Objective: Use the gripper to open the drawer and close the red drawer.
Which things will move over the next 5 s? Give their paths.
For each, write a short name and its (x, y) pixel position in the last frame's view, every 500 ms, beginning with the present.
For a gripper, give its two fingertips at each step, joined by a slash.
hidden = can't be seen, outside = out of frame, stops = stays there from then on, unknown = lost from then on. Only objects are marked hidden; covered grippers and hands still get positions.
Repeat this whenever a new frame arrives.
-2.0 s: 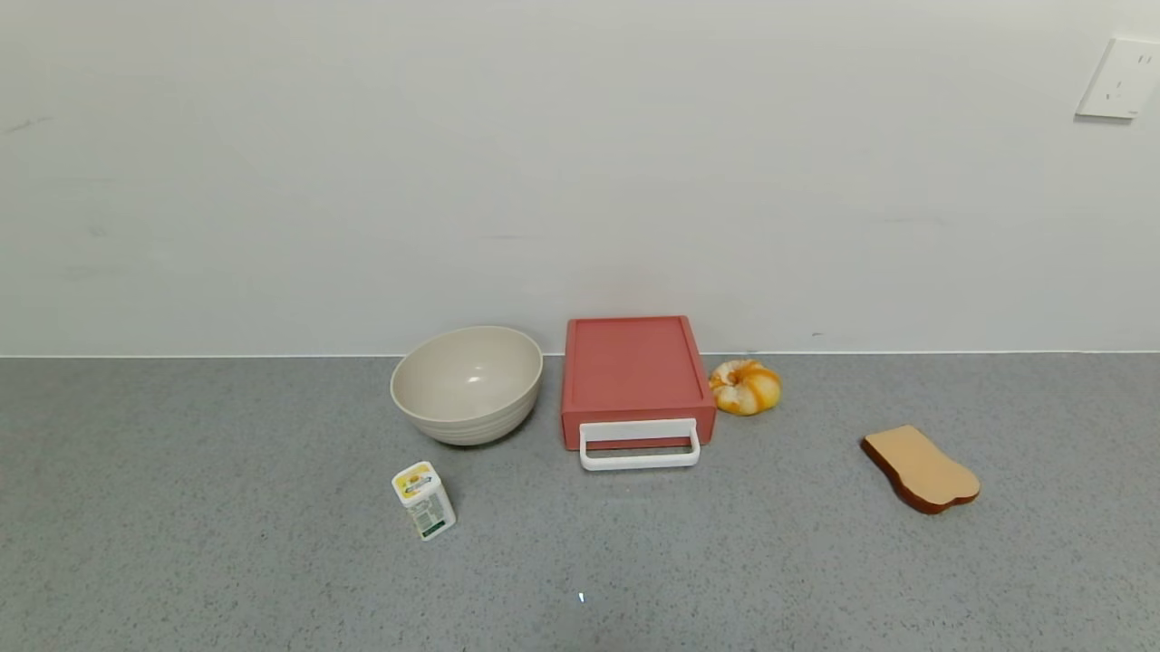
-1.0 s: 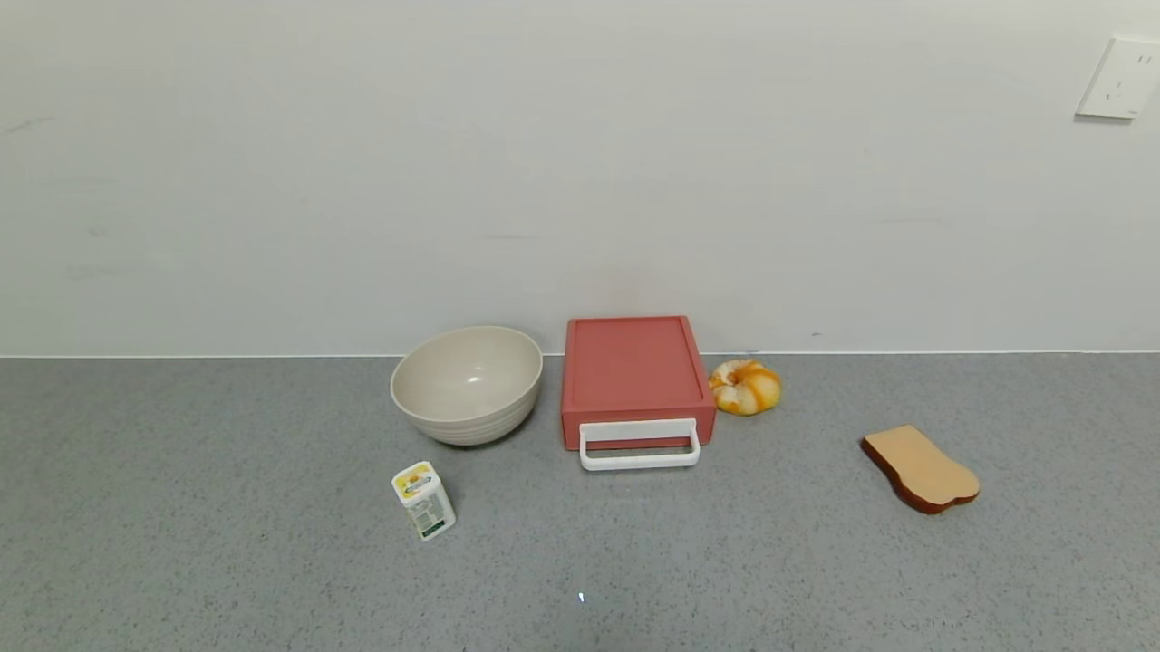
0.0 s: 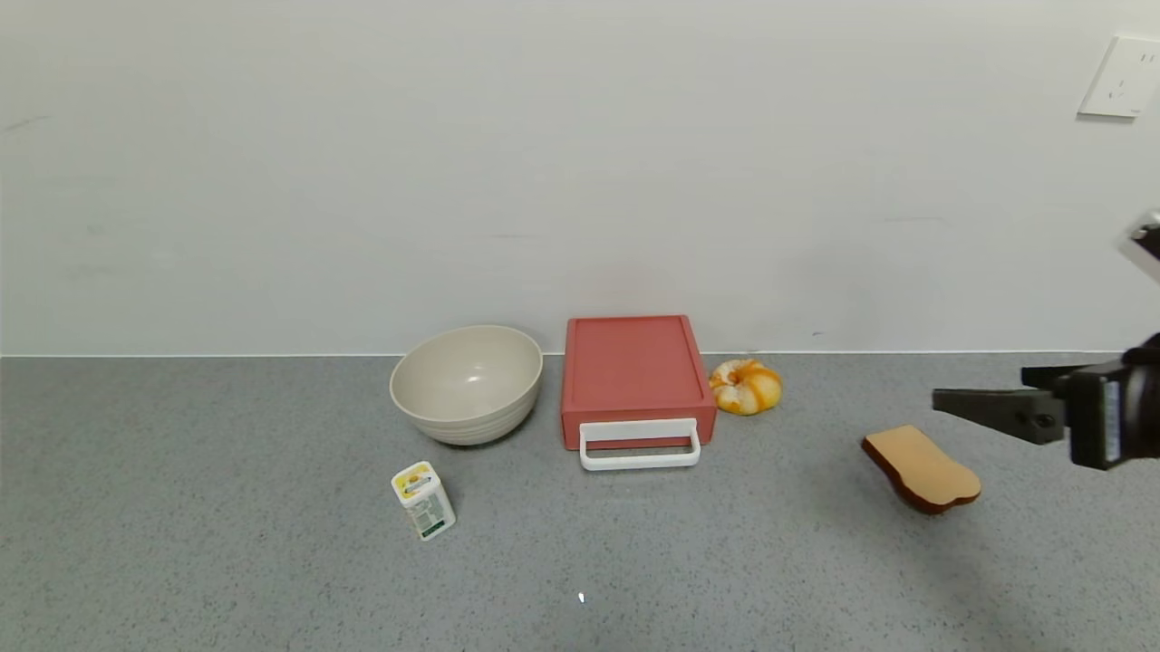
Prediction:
red drawer with white handle: (636, 391) (636, 391) (636, 391) (636, 391) (636, 391) (636, 391) (636, 391) (636, 391) (636, 396) (638, 408) (640, 428)
robot's right gripper: (933, 398)/(1019, 379) (762, 433)/(847, 410) (699, 451)/(786, 450) (668, 440)/(751, 455) (638, 429)/(715, 449) (636, 438)/(711, 458) (636, 445)/(711, 463) (637, 448)/(711, 468) (637, 456)/(712, 476) (634, 476)/(712, 494) (642, 501)/(725, 515)

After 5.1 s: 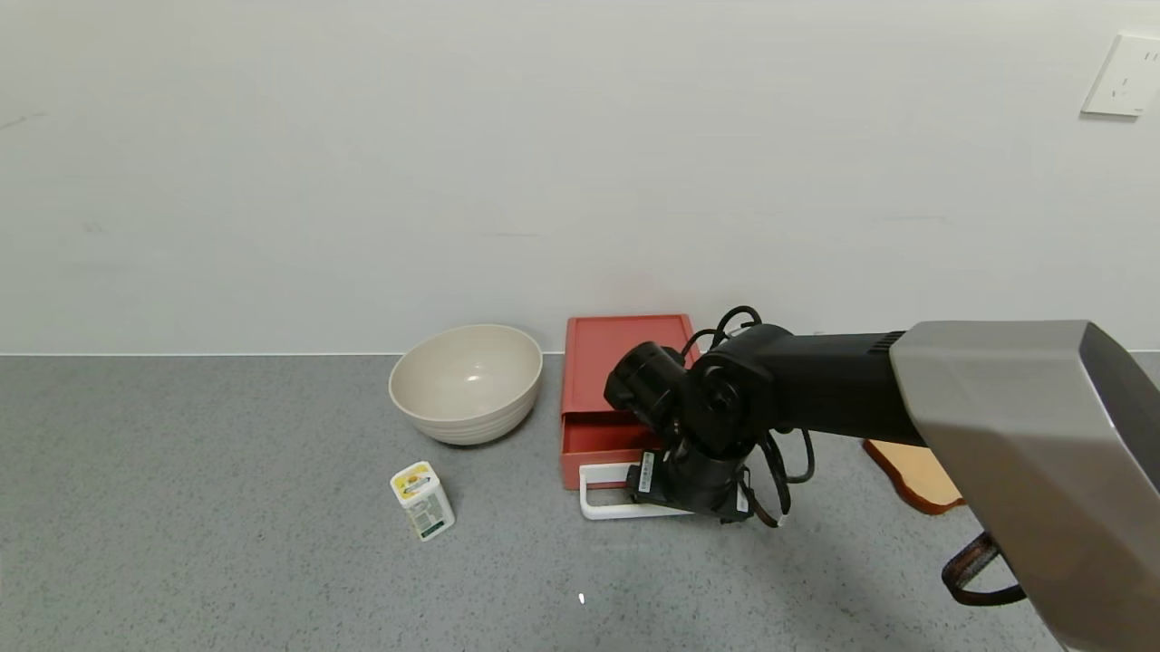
red drawer with white handle: (640, 431) (640, 446) (642, 460) (643, 472) (644, 485) (645, 494) stops
robot's right gripper: (642, 504)/(725, 519) (637, 527)/(725, 543) (636, 539)/(727, 556) (637, 552)/(729, 569) (633, 570)/(728, 585) (633, 584)/(731, 598) (638, 554)/(744, 565) (680, 485)/(789, 480) (711, 422)/(800, 414) (778, 401)/(848, 389) (809, 390)/(865, 371)

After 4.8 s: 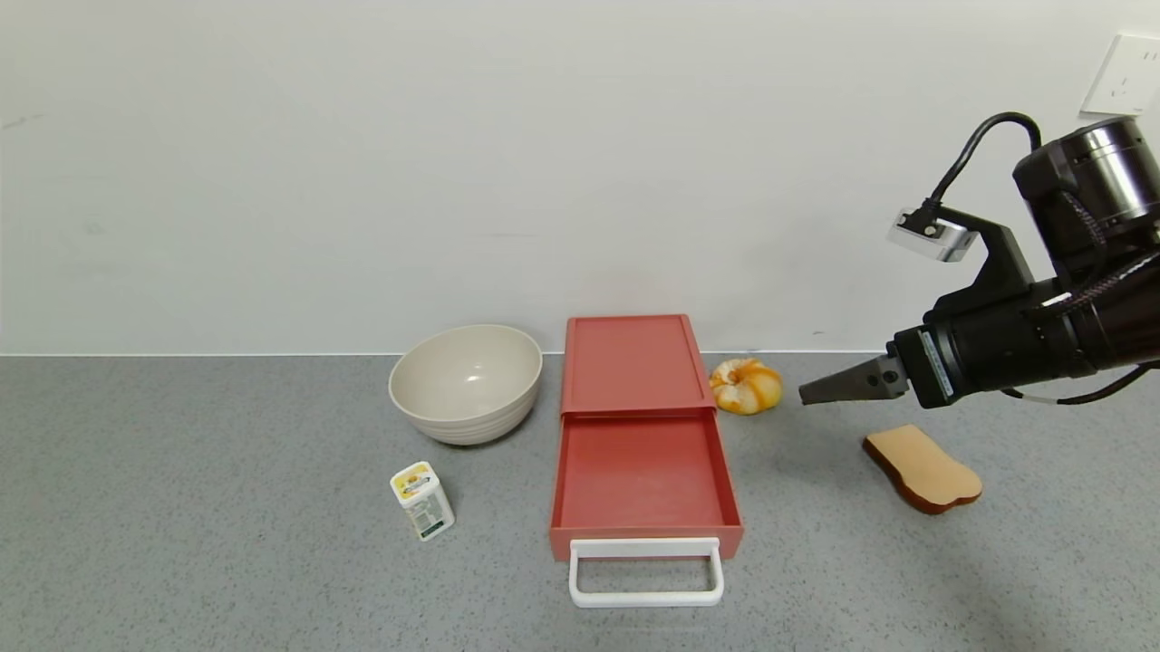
robot's right gripper: (805, 394)/(861, 375) (813, 390)/(869, 371) (816, 395)/(871, 375) (800, 397)/(862, 383) (734, 435)/(829, 433) (661, 509)/(768, 504) (619, 578)/(711, 520) (572, 619)/(660, 545) (567, 644)/(649, 568) (573, 644)/(653, 572) (581, 631)/(659, 561)

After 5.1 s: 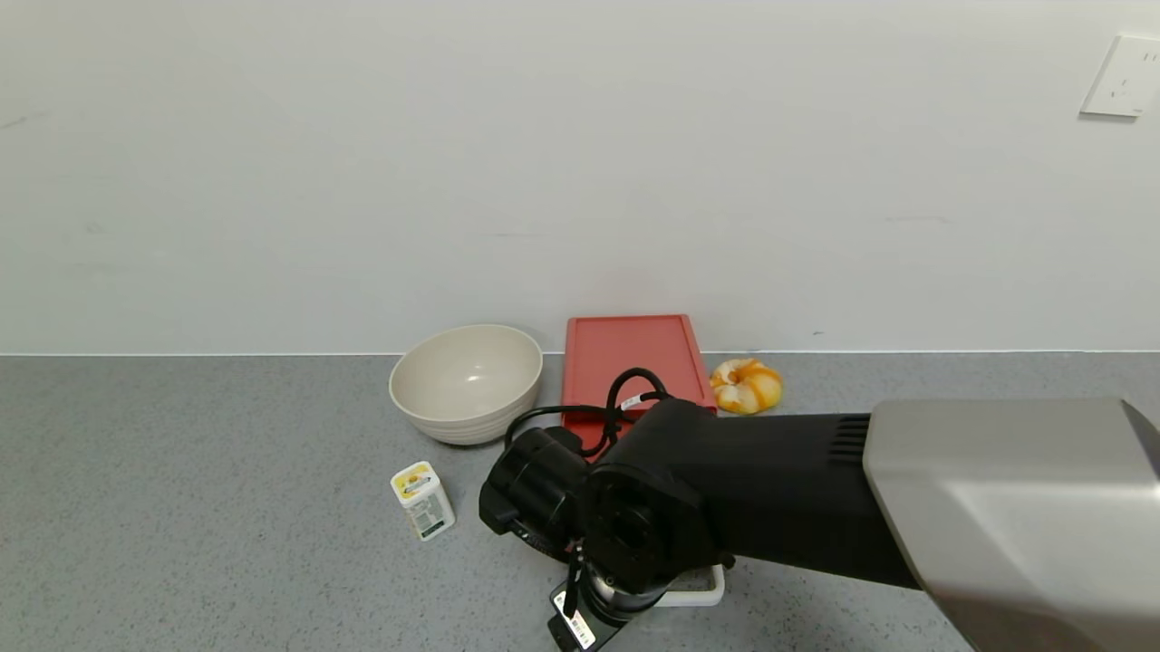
red drawer with white handle: (645, 498) (644, 491) (645, 468) (643, 450) (641, 432) (639, 415) (638, 400) stops
robot's right gripper: (581, 626)/(658, 558) (579, 602)/(656, 539) (575, 576)/(649, 518) (572, 547)/(644, 493) (572, 512)/(643, 465) (575, 489)/(643, 448) (578, 467)/(645, 430) (580, 456)/(645, 421) (585, 450)/(653, 412) (637, 379)/(722, 338) (796, 366)/(897, 323)

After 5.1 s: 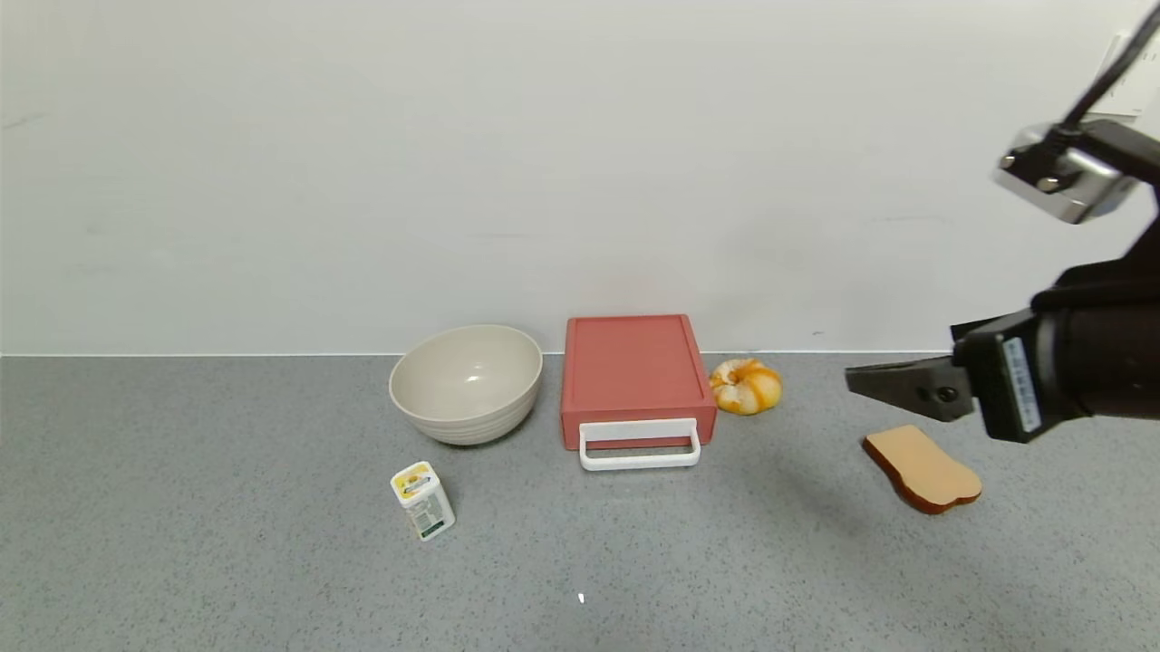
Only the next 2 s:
robot's right gripper: (848, 379)/(951, 335) (1062, 384)/outside outside outside outside

